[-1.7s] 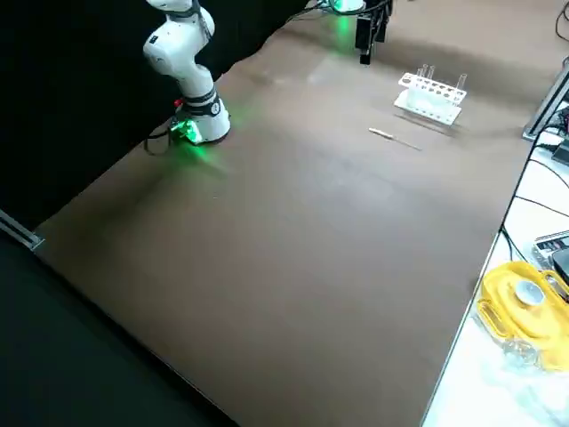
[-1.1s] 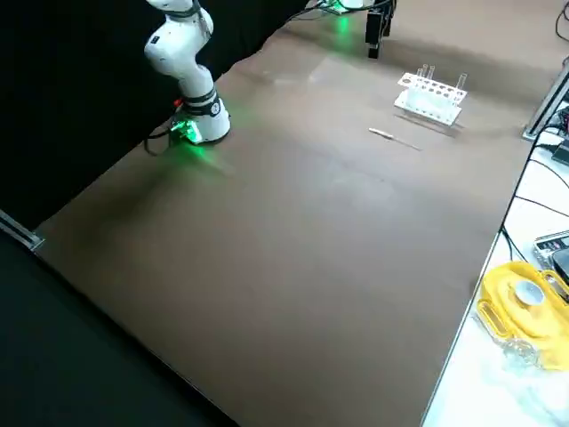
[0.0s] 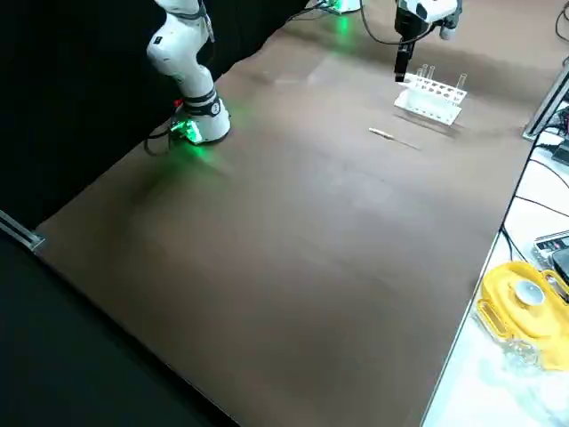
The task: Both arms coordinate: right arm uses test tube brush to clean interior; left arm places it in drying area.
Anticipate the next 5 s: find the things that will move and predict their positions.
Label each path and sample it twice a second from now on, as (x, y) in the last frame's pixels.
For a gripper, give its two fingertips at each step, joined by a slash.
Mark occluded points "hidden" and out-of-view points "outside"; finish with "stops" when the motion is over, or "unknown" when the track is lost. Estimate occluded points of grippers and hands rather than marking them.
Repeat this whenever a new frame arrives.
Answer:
test tube brush: (395, 140) (395, 140) (395, 140) (395, 140) (395, 140) (395, 140) (395, 140) (395, 138) (395, 136) (398, 129) (405, 117)
left gripper: (399, 81)/(407, 61) (402, 78)/(409, 61) (409, 94)/(415, 79) (413, 115)/(417, 103) (414, 138)/(418, 128) (409, 143)/(412, 134) (404, 147)/(407, 140) (406, 145)/(408, 140) (407, 142)/(409, 138) (411, 133)/(413, 129) (418, 115)/(421, 112)

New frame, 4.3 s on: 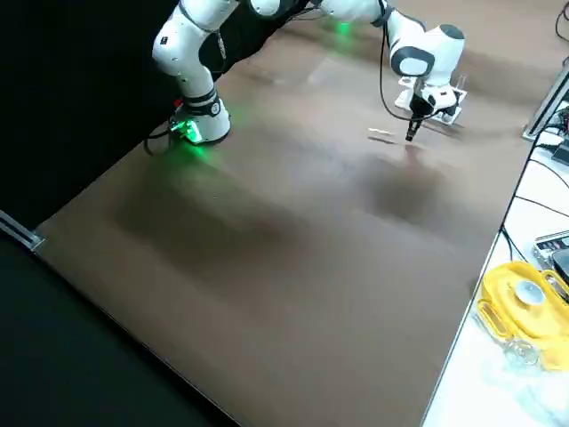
test tube brush: (395, 134) (402, 122) (409, 110) (418, 97) (438, 79) (457, 62) (471, 51) (468, 58) hidden hidden hidden
left gripper: (408, 141)/(410, 137) (415, 123)/(417, 120) (422, 106)/(424, 103) (431, 88)/(434, 85) (447, 67)/(450, 64) (464, 46)/(466, 44) (475, 33)/(478, 31) (473, 41)/(476, 38) (470, 46)/(473, 44) stops

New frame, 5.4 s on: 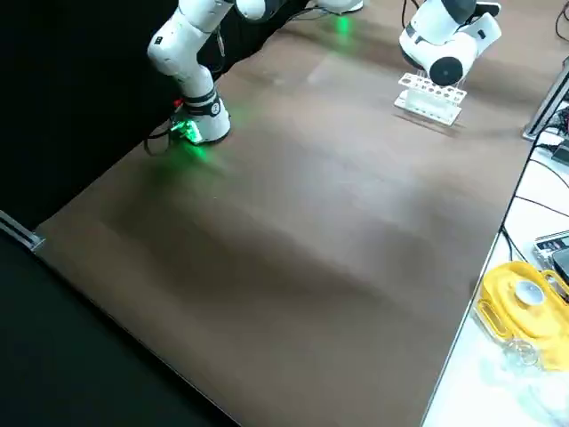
left gripper: (468, 51)/(470, 48) (468, 51)/(470, 48) (468, 51)/(470, 48) (467, 52)/(470, 49) (466, 53)/(469, 51) (465, 57)/(467, 55) (462, 65)/(465, 62) (459, 72)/(461, 70) (456, 80)/(458, 78) stops
right gripper: (457, 50)/(482, 55) (457, 50)/(482, 55) (458, 50)/(483, 55) (457, 51)/(482, 56) (457, 53)/(481, 58) (455, 57)/(480, 62) (452, 64)/(477, 69) (449, 72)/(473, 77) (446, 80)/(470, 85) stops

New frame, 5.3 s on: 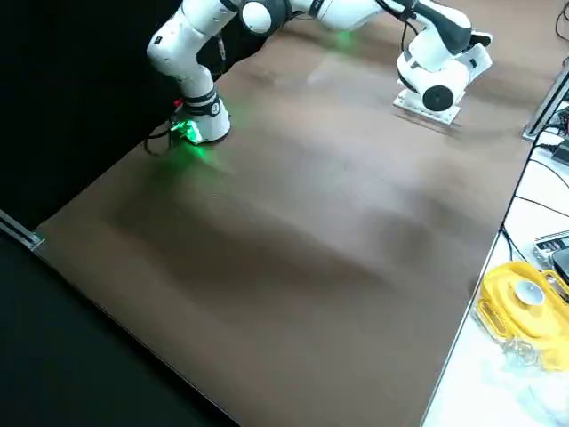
test tube brush: hidden hidden hidden hidden (439, 102) (425, 117) (418, 120) (412, 122) (404, 136) (400, 142) (399, 145)
left gripper: (458, 77)/(461, 74) (462, 66)/(465, 64) (465, 60)/(468, 57) (458, 76)/(461, 73) (452, 92)/(453, 88) (440, 114)/(442, 111) (433, 123)/(435, 119) (425, 132)/(428, 127) (415, 147)/(417, 142) (409, 154)/(412, 148) (407, 142)/(412, 134)
right gripper: (449, 76)/(473, 81) (456, 62)/(480, 68) (462, 51)/(487, 56) (463, 51)/(488, 56) (465, 51)/(490, 56) (457, 67)/(482, 73) (450, 74)/(474, 79) (444, 79)/(468, 85) stops

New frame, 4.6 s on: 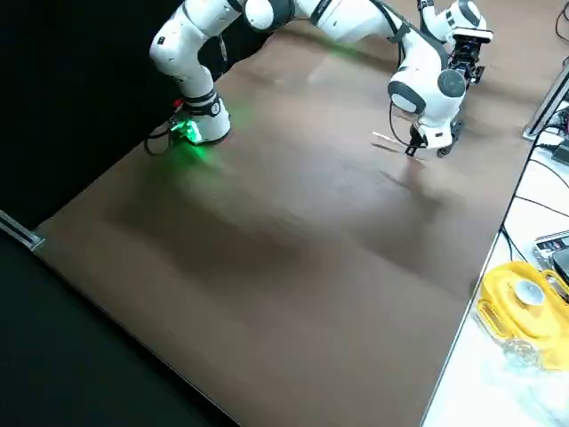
left gripper: (408, 155)/(412, 149) (407, 139)/(412, 130) (406, 123)/(413, 110) (404, 105)/(413, 89) (390, 66)/(400, 46) outside outside outside (346, 19)/(361, 0) (344, 24)/(360, 4) (342, 30)/(358, 10)
right gripper: (448, 75)/(472, 81) (446, 77)/(470, 83) (444, 78)/(468, 85) (443, 80)/(466, 86) (443, 79)/(466, 86) (442, 79)/(465, 85) (441, 79)/(463, 86) (441, 81)/(462, 87) (440, 82)/(460, 88) stops

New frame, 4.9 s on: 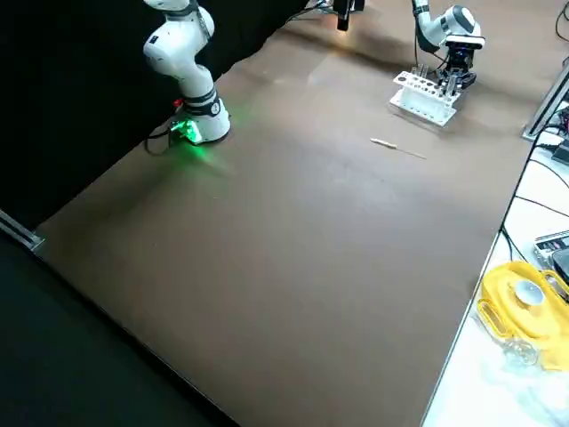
clear glass test tube: (447, 95) (449, 94) (451, 93) (457, 85) (463, 77) (473, 67) (482, 57) (490, 47) (485, 52) (477, 49) (469, 45)
right gripper: (445, 85)/(456, 88) (447, 83)/(458, 86) (449, 82)/(460, 85) (456, 73)/(466, 75) (462, 64)/(472, 66) (474, 54)/(483, 56) (485, 44)/(495, 47) (496, 35)/(505, 39) (494, 40)/(501, 44) (487, 43)/(494, 42) (479, 45)/(487, 39)

